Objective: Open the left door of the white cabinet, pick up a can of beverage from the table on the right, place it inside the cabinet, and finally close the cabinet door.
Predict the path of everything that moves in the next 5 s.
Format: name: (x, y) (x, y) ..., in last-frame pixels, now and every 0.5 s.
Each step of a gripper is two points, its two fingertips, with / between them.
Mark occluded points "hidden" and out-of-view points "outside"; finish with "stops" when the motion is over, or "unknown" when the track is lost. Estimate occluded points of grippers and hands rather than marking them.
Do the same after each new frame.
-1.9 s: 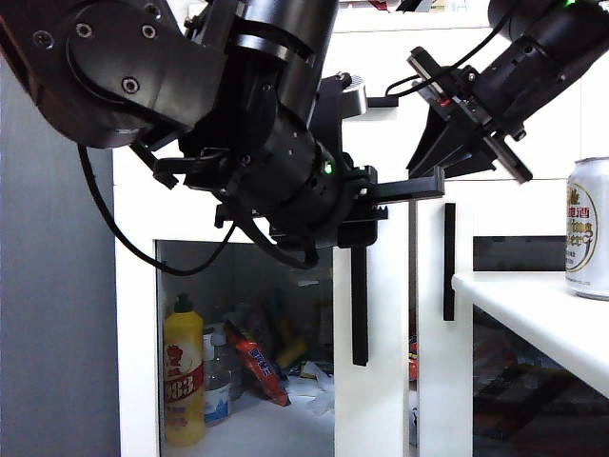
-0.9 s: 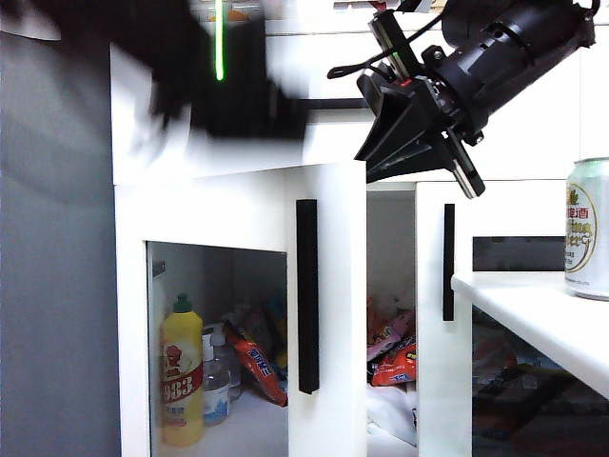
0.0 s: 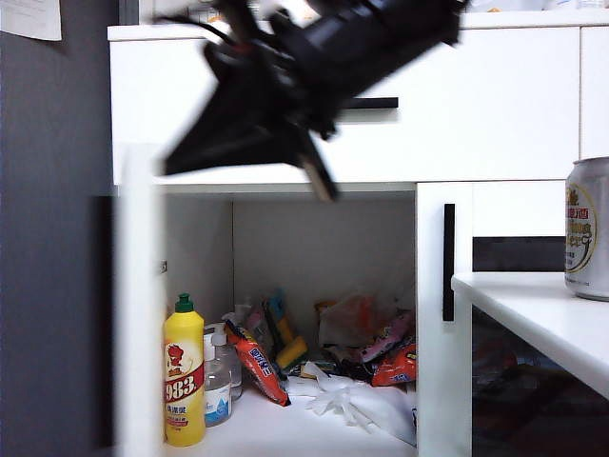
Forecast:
white cabinet door with glass panel: (135, 305) (70, 307) (67, 312) stops
robot's right gripper: (164, 161)/(168, 166) (44, 182)/(49, 188) outside outside outside outside outside (586, 41)/outside (583, 149)/outside outside (593, 201)/outside

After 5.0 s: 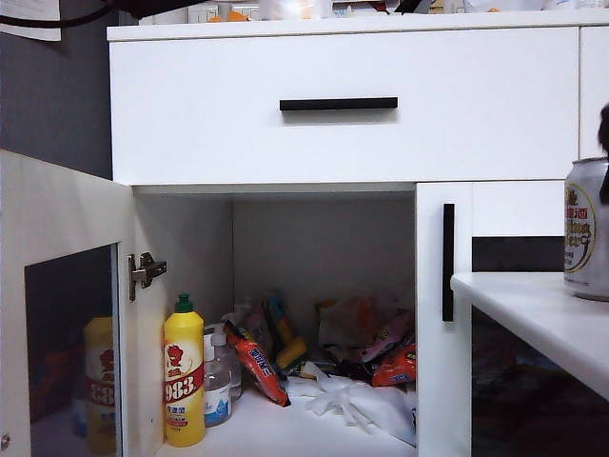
silver beverage can: (594, 228) (594, 228) (598, 228) (593, 222) (515, 120) (441, 113) (386, 193) (334, 230) (314, 291) (307, 301) (313, 286)
robot's left gripper: outside outside outside outside outside outside outside (106, 0)/outside (98, 6)/outside (96, 14)/outside (91, 17)/outside
robot's right gripper: (592, 204)/outside (556, 235)/outside (566, 213)/outside (570, 211)/outside (481, 116)/(532, 124) (417, 76)/(462, 91) (354, 163)/(397, 174) (320, 209)/(359, 217) (291, 266)/(330, 275) (287, 279)/(326, 287) (280, 275)/(318, 283)

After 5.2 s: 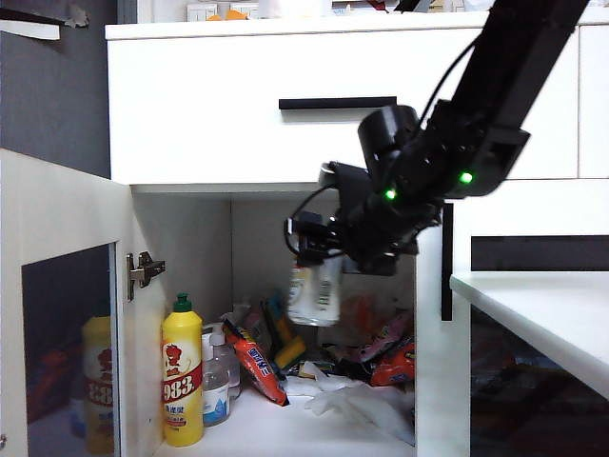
white cabinet door with glass panel: (67, 312) (67, 312) (66, 312) (62, 313) (48, 316) (56, 314) stops
silver beverage can: (316, 281) (340, 325) (350, 334) (357, 340) (306, 334) (284, 309) (281, 317) (302, 322) (302, 327) (238, 314) (234, 328)
robot's left gripper: (90, 20)/outside (83, 24)/outside (78, 33)/outside (67, 35)/outside (52, 38)/outside (22, 57)/(112, 35) (14, 63)/(105, 43) (12, 69)/(103, 49) (11, 71)/(101, 53) (10, 71)/(100, 54) outside/(34, 45)
robot's right gripper: (291, 264)/(329, 272) (315, 304)/(352, 309) (332, 316)/(369, 321) (335, 324)/(370, 328) (289, 316)/(324, 323) (267, 287)/(301, 293) (259, 295)/(293, 305) (291, 313)/(323, 318) (286, 312)/(318, 316) (227, 275)/(262, 283) (224, 269)/(261, 276)

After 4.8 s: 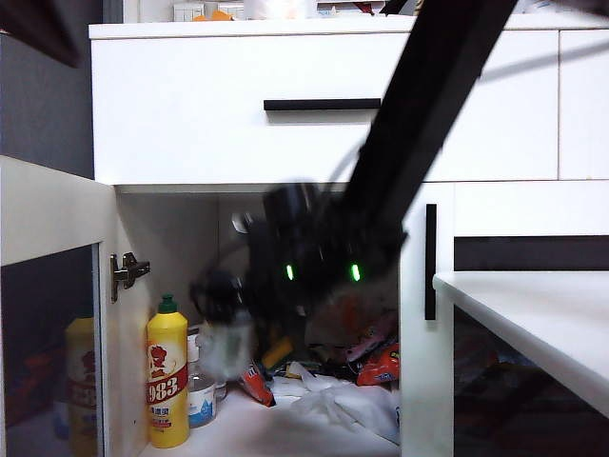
silver beverage can: (226, 338) (242, 318) (253, 316) (257, 354) (271, 413) (274, 426) stops
robot's left gripper: outside/(78, 59) outside/(14, 52) outside/(2, 63) outside outside outside outside outside outside outside outside
robot's right gripper: (209, 309)/(248, 314) (216, 271)/(252, 276) (236, 306)/(271, 312) (235, 301)/(277, 309) (231, 284)/(278, 295) (218, 284)/(265, 295) (207, 281)/(241, 304) (193, 297)/(212, 318) (164, 304)/(166, 307) (162, 337)/(166, 338) (222, 229)/(226, 230)

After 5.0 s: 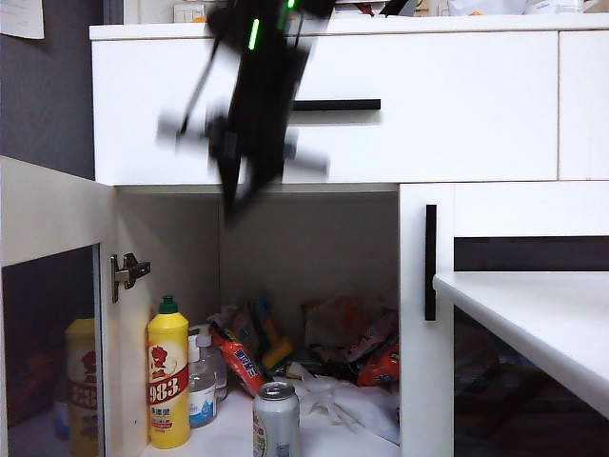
white cabinet door with glass panel: (58, 313) (58, 313) (58, 313) (58, 313) (58, 313) (105, 310) (170, 308) (220, 314) (242, 318) (250, 320) (249, 321)
robot's left gripper: outside outside outside outside outside (42, 183)/(47, 183) (155, 194)/(160, 193) (238, 207)/(242, 206) (270, 207)/(274, 206) (304, 214)/(307, 214) (310, 213)/(313, 213)
robot's right gripper: (222, 235)/(226, 236) outside outside outside outside outside outside outside outside outside outside

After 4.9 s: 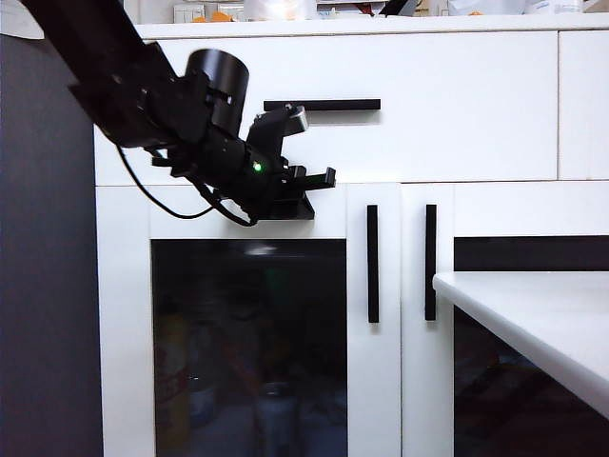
robot's left gripper: (310, 213)/(312, 213) (314, 217)/(317, 217) (253, 21)/(256, 20) outside outside outside outside outside outside outside outside
robot's right gripper: outside outside outside outside outside (542, 40)/(545, 44) (580, 200)/(585, 202) outside outside outside outside

